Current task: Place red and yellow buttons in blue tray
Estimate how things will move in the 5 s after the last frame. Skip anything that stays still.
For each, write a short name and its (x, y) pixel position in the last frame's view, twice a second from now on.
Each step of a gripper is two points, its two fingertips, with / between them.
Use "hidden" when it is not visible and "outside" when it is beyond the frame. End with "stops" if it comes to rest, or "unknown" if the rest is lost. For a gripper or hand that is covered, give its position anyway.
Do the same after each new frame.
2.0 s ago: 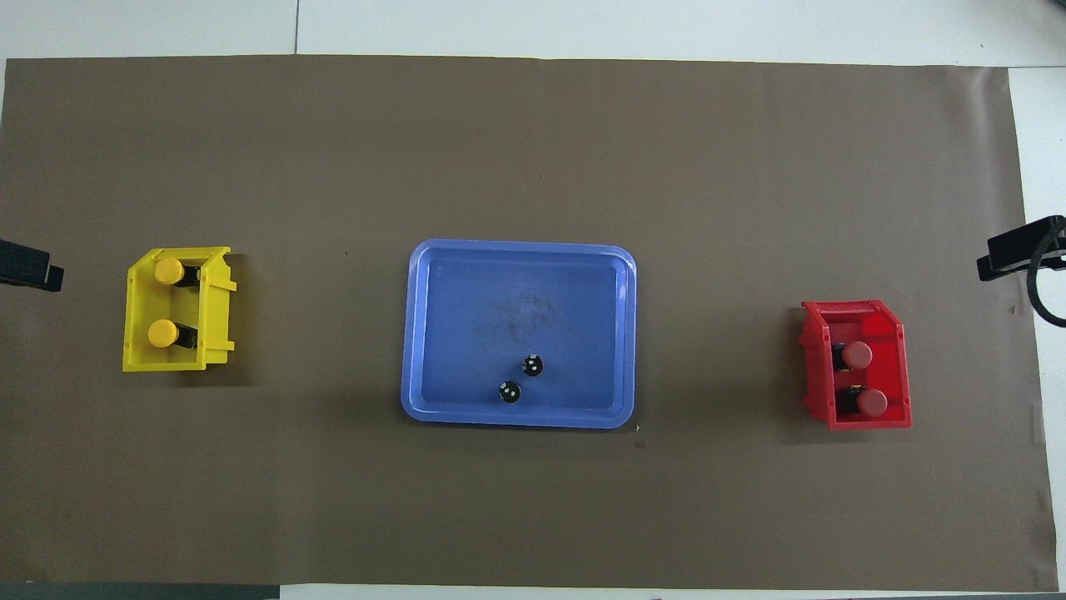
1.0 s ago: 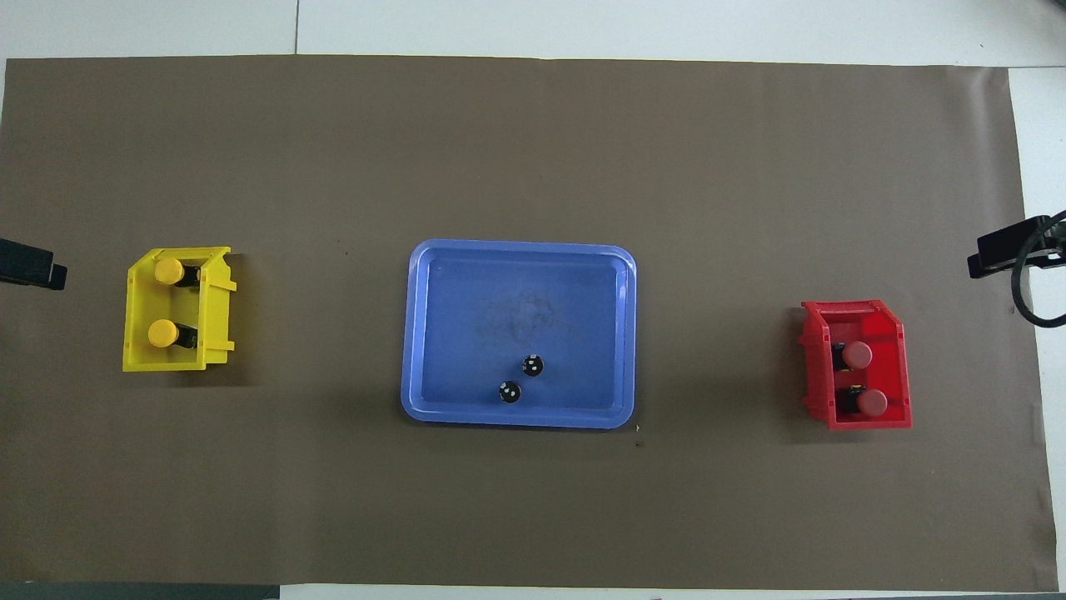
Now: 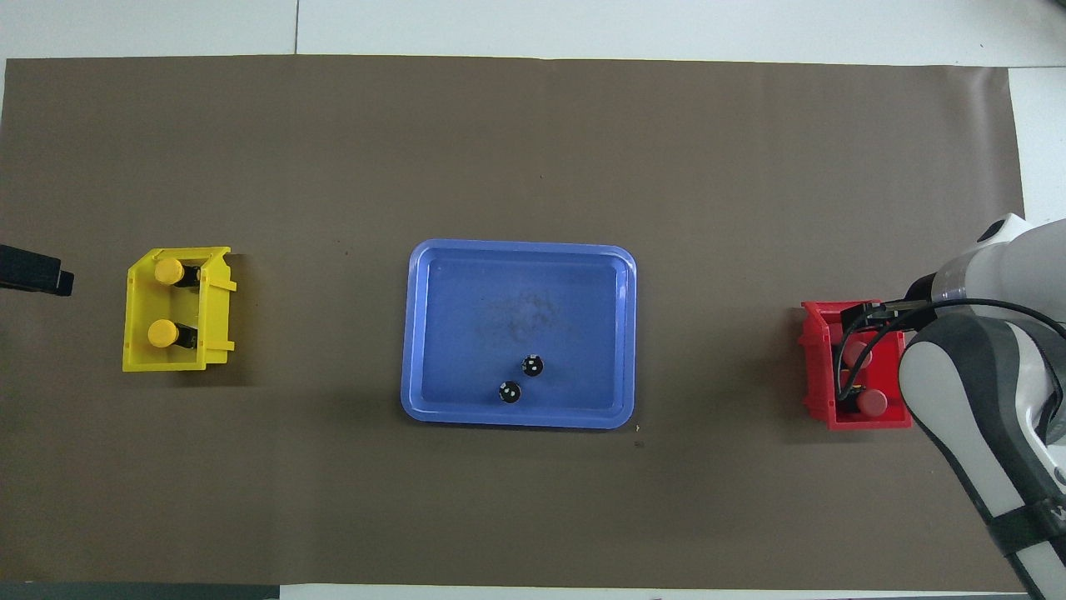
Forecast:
red button: (853, 355) (853, 355) (853, 355) (853, 355) (853, 355) (858, 351) (880, 331) (748, 272) (566, 290) hidden hidden
robot's left gripper: (59, 282)/outside (66, 286)/outside (65, 287)/outside (65, 287)/outside (64, 284)/outside (66, 278)/outside (69, 278)/outside (70, 278)/outside (94, 264)/(10, 265) (134, 246)/(64, 247) (164, 251)/(112, 251)
robot's right gripper: (902, 322)/(848, 325) (888, 338)/(842, 340) (885, 344)/(840, 346) (883, 346)/(838, 348) (877, 347)/(836, 349) (868, 349)/(842, 350) (905, 323)/(875, 326) (778, 254)/(745, 254) (562, 280)/(533, 277) (554, 288)/(526, 286) (552, 297)/(520, 296)

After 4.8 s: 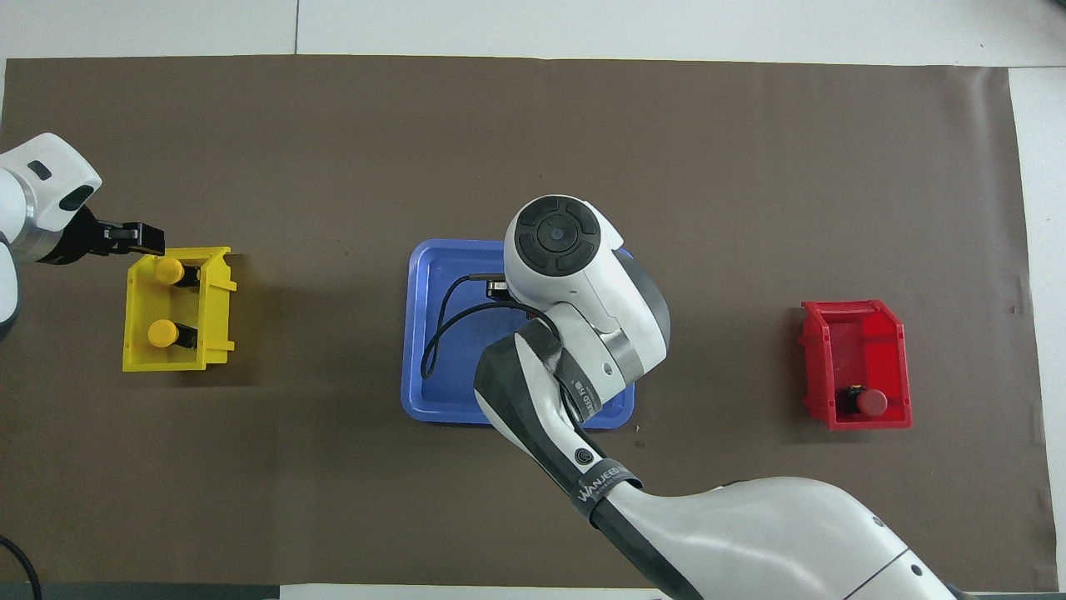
red button: (864, 402) (864, 402) hidden hidden (864, 402) (864, 402) (864, 402) (864, 402) (864, 402) (864, 402) (781, 363)
yellow button: (177, 272) (177, 272) (177, 272) (177, 272) (154, 252) (226, 236) (420, 280) (473, 290) (482, 296) stops
robot's left gripper: (155, 246)/(101, 246) (177, 261)/(128, 261) (188, 265)/(141, 265) (191, 267)/(155, 269) (165, 244)/(137, 246) (258, 220)/(226, 226) (433, 273)/(404, 280) (479, 277)/(453, 283) (489, 284)/(464, 289) (495, 279)/(460, 287) (444, 251)/(376, 266)
robot's right gripper: (553, 299)/(525, 298) (581, 276)/(536, 274) (813, 294)/(762, 301) (922, 371)/(877, 383) (900, 386)/(858, 398) (889, 387)/(850, 398) (884, 389)/(847, 400) (883, 390)/(847, 400) (879, 391)/(849, 400) (878, 393)/(852, 401) (903, 371)/(876, 379)

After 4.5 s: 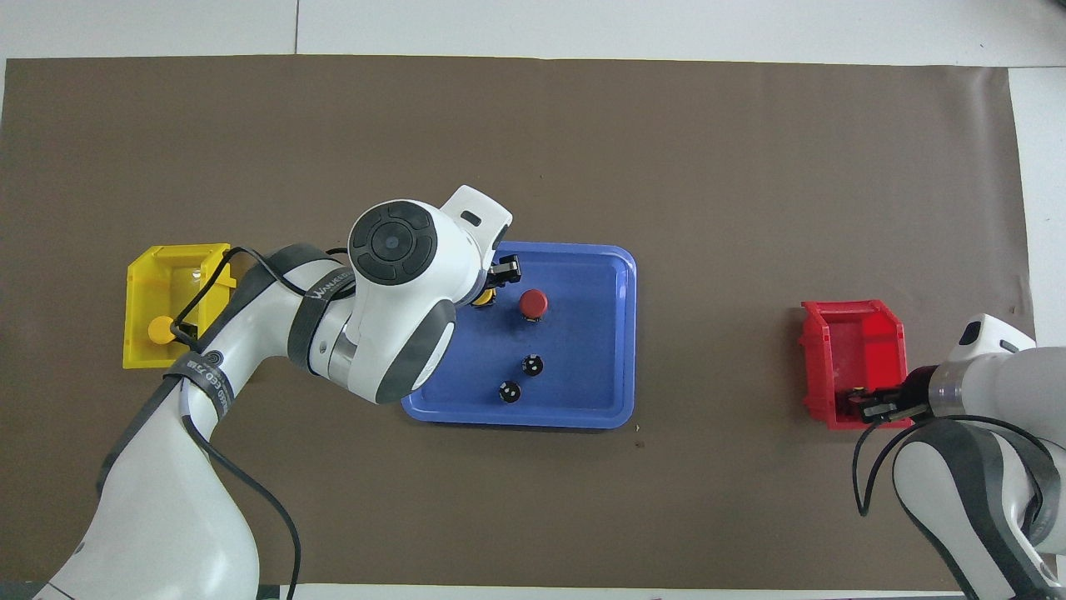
red button: (864, 402) (780, 362) (696, 323) (612, 283) (602, 299) stops
robot's left gripper: (495, 279)/(460, 287) (442, 251)/(375, 265) (225, 250)/(146, 251) (104, 269)/(16, 258) (88, 269)/(0, 258) (88, 268)/outside (86, 257)/outside (139, 259)/(72, 255) (177, 305)/(131, 303) (182, 324)/(139, 322) (176, 333)/(139, 333)
robot's right gripper: (878, 393)/(853, 401) (903, 371)/(876, 379) (804, 297)/(772, 302) (626, 271)/(596, 274) (614, 285)/(586, 288) (615, 292)/(588, 295) (634, 277)/(577, 283) (810, 228)/(734, 224) (999, 242)/(907, 235) outside/(1019, 265) outside/(1007, 277)

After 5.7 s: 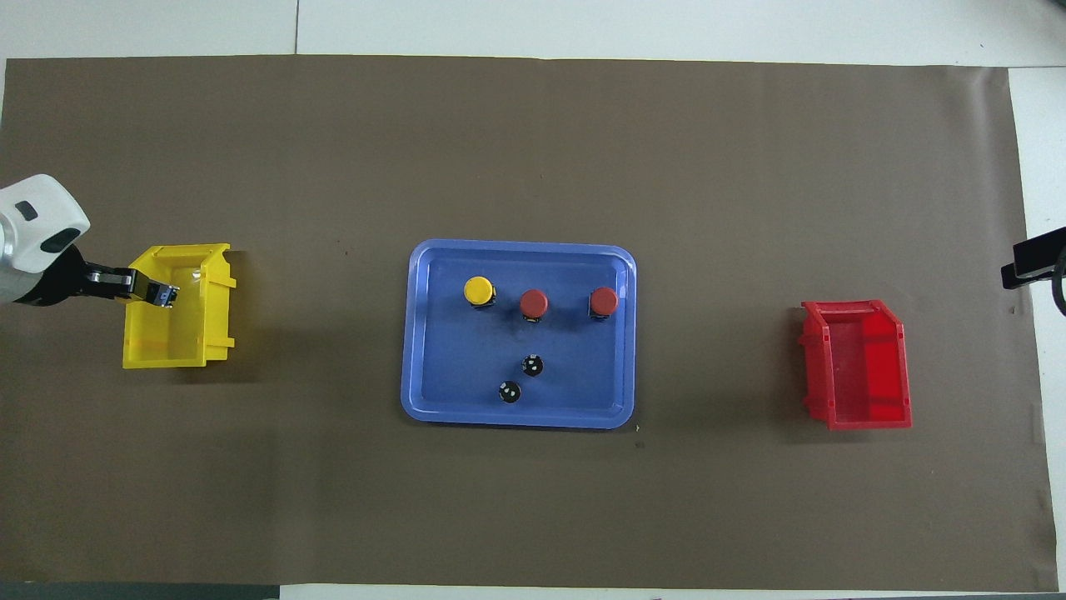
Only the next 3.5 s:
yellow button: (150, 293) (253, 267) (407, 281) (431, 291) stops
robot's left gripper: (140, 290)/(109, 289) (302, 266)/(269, 270) (418, 276)/(390, 281) (438, 284)/(411, 289) (445, 294)/(419, 299) (458, 289)/(405, 298) (408, 273)/(342, 281) (260, 252)/(185, 258)

